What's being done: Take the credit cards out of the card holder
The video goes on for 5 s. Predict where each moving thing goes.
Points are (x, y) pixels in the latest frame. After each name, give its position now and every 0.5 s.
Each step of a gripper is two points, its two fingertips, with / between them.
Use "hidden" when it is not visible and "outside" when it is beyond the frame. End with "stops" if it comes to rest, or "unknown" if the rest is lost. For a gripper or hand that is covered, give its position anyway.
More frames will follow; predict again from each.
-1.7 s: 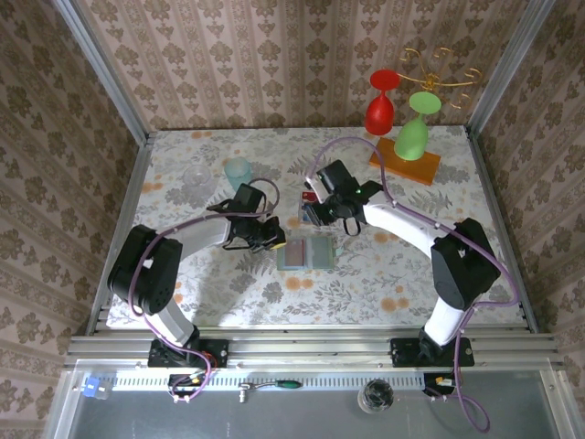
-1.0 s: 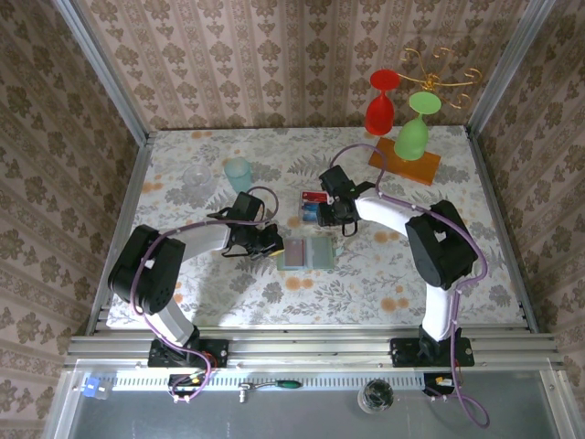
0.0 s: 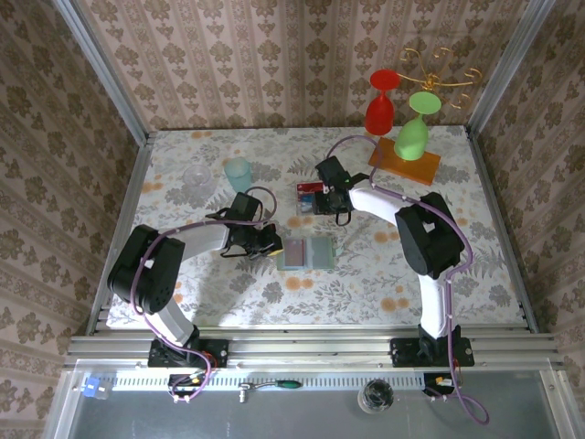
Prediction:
robot's right gripper: (319, 206)/(332, 205) (317, 206)/(330, 205) (314, 207)/(330, 206) (309, 206)/(327, 205) (309, 207)/(327, 206) (298, 223)/(313, 223) (288, 250)/(299, 252) (288, 253)/(299, 255) (293, 255)/(303, 256) (298, 254)/(306, 255) (300, 254)/(306, 256)

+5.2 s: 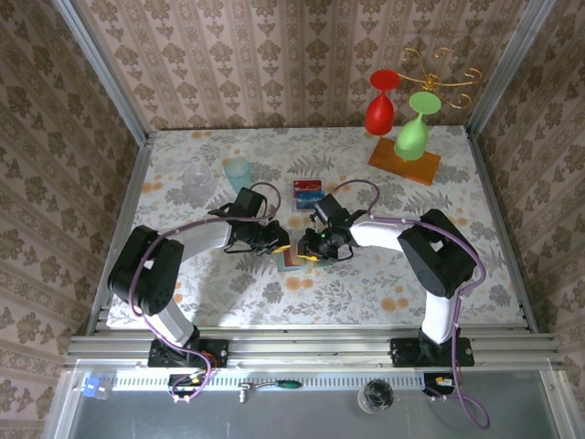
robot's left gripper: (287, 246)/(289, 245) (288, 250)/(292, 247) (293, 244)/(297, 242) (309, 238)/(315, 235) (316, 240)/(324, 235) (311, 239)/(318, 235) (297, 237)/(305, 233) (286, 244)/(291, 241) (284, 250)/(284, 249) stops
robot's right gripper: (300, 255)/(305, 256) (300, 254)/(305, 256) (304, 249)/(311, 252) (328, 234)/(337, 236) (334, 236)/(344, 237) (341, 245)/(343, 245) (343, 247)/(345, 247) (337, 238)/(344, 238) (304, 242)/(311, 243) (296, 245)/(302, 247) (297, 248)/(303, 250)

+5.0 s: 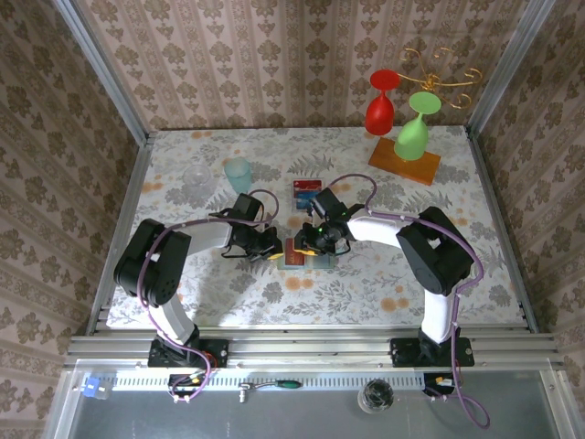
red credit card: (294, 252) (297, 252) (299, 252) (299, 252) (301, 252) (302, 252) (302, 252) (302, 252) (302, 252) (302, 252) (313, 249)
robot's right gripper: (297, 248)/(303, 250) (302, 251)/(308, 252) (304, 250)/(311, 252) (298, 250)/(305, 251) (301, 250)/(307, 251) (303, 248)/(309, 249) (309, 245)/(315, 248) (307, 247)/(313, 249) (306, 248)/(309, 249) (308, 249)/(309, 249) (321, 243)/(321, 244)

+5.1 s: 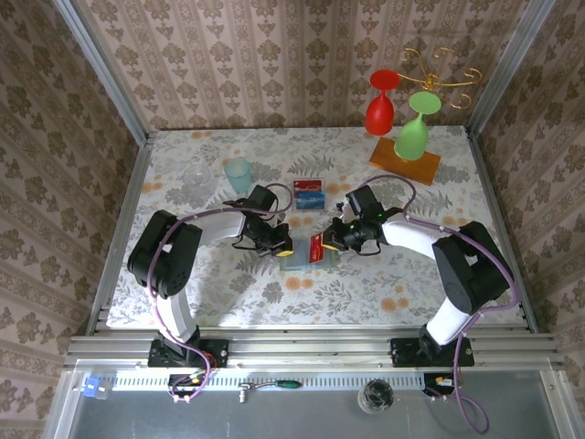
red credit card: (316, 248) (318, 225) (322, 214) (319, 200) (312, 183) (309, 179) (307, 183) stops
robot's left gripper: (291, 252)/(291, 252) (289, 239)/(289, 239) (292, 228)/(292, 228) (285, 226)/(285, 226) (278, 225)/(279, 225) (279, 222)/(279, 222) (279, 222)/(279, 222) (279, 226)/(279, 226) (285, 237)/(285, 237) (281, 247)/(282, 247) (282, 250)/(283, 250)
robot's right gripper: (323, 243)/(323, 243) (324, 221)/(324, 221) (325, 211)/(325, 211) (323, 197)/(323, 197) (313, 177)/(313, 177) (312, 172)/(312, 172) (312, 176)/(313, 172) (314, 187)/(316, 183) (302, 207)/(307, 204) (301, 235)/(307, 236) (292, 242)/(299, 244)

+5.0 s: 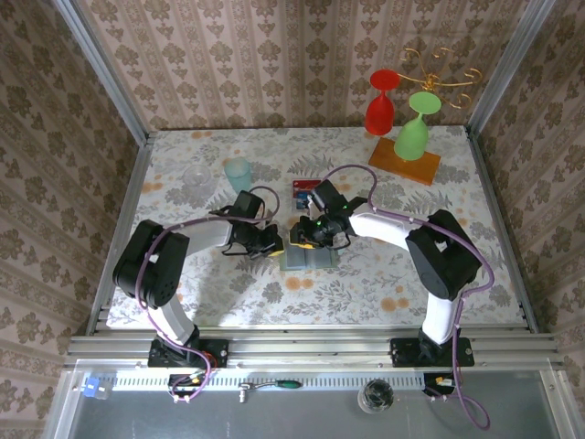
robot's left gripper: (282, 250)/(283, 250) (281, 255)/(281, 254) (281, 254)/(281, 254) (281, 254)/(281, 254) (281, 254)/(281, 254) (281, 254)/(282, 254) (283, 247)/(283, 247) (293, 245)/(296, 242) (295, 247)/(299, 244) (300, 244)/(303, 242) (307, 241)/(310, 239)
robot's right gripper: (292, 242)/(299, 244) (291, 249)/(299, 252) (290, 253)/(299, 256) (291, 253)/(299, 256) (295, 253)/(303, 255) (300, 254)/(308, 256) (303, 253)/(310, 256) (303, 253)/(309, 256) (303, 253)/(309, 256) (304, 249)/(311, 252) (316, 236)/(323, 240)

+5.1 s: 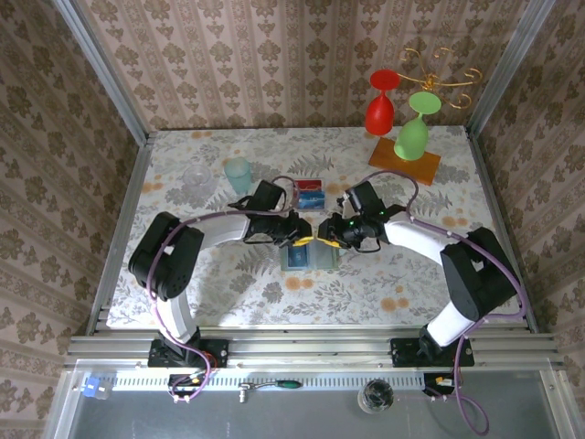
robot's left gripper: (310, 239)/(313, 237) (322, 239)/(327, 236) (318, 239)/(323, 236) (298, 242)/(302, 239) (291, 244)/(292, 243) (291, 247)/(292, 247) (287, 249)/(287, 249) stops
robot's right gripper: (319, 236)/(325, 240) (328, 237)/(336, 240) (329, 243)/(336, 246) (307, 244)/(315, 247) (300, 245)/(308, 248) stops

